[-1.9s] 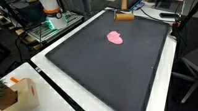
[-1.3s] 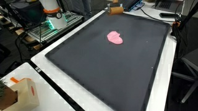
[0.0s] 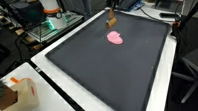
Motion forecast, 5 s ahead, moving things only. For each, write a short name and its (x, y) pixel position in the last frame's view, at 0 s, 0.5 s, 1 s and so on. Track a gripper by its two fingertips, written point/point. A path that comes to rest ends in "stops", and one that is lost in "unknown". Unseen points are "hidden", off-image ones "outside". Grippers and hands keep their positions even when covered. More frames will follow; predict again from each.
wooden hand roller: (111, 20) (110, 25) (110, 30) (110, 31) (110, 32) (110, 32) (109, 32) (109, 32) (109, 32) (114, 34) (117, 35)
gripper: (113, 10)/(107, 7) (112, 19)/(106, 15) (111, 23)/(105, 20) (113, 26)/(107, 23) (115, 28)/(109, 25) (118, 29)/(112, 26) (118, 29)/(112, 26) (117, 29)/(111, 27) (117, 29)/(111, 27) (123, 29)/(117, 27) (127, 29)/(120, 28)

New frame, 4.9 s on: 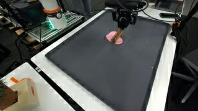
wooden hand roller: (117, 35) (115, 34) (112, 33) (116, 35) (119, 33) (125, 23) (127, 11) (127, 11) (127, 10) (127, 8) (127, 11)
gripper: (126, 29)/(119, 28) (125, 30)/(119, 28) (119, 29)/(113, 27) (125, 29)/(119, 28) (127, 27)/(121, 26) (133, 13)/(125, 13) outside outside outside outside outside

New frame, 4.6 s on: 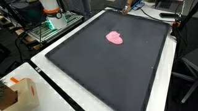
wooden hand roller: (127, 7) (127, 11) (128, 15) (129, 19) (129, 20) (131, 22) (133, 25) (135, 28) (138, 31) (135, 31) (131, 31)
gripper: outside (138, 1)/(131, 1) (138, 6)/(131, 6) (140, 10)/(133, 10) (140, 12)/(133, 11) (142, 13)/(135, 12) (143, 14)/(136, 13) (144, 20)/(137, 17) (145, 25)/(140, 22) (138, 27)/(133, 24) (130, 27)/(127, 23)

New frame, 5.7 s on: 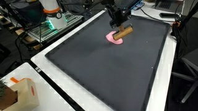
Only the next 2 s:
wooden hand roller: (122, 31) (118, 30) (115, 25) (114, 16) (114, 9)
gripper: (120, 28)/(116, 25) (117, 26)/(112, 24) (115, 19)/(109, 19) (116, 5)/(110, 7) outside

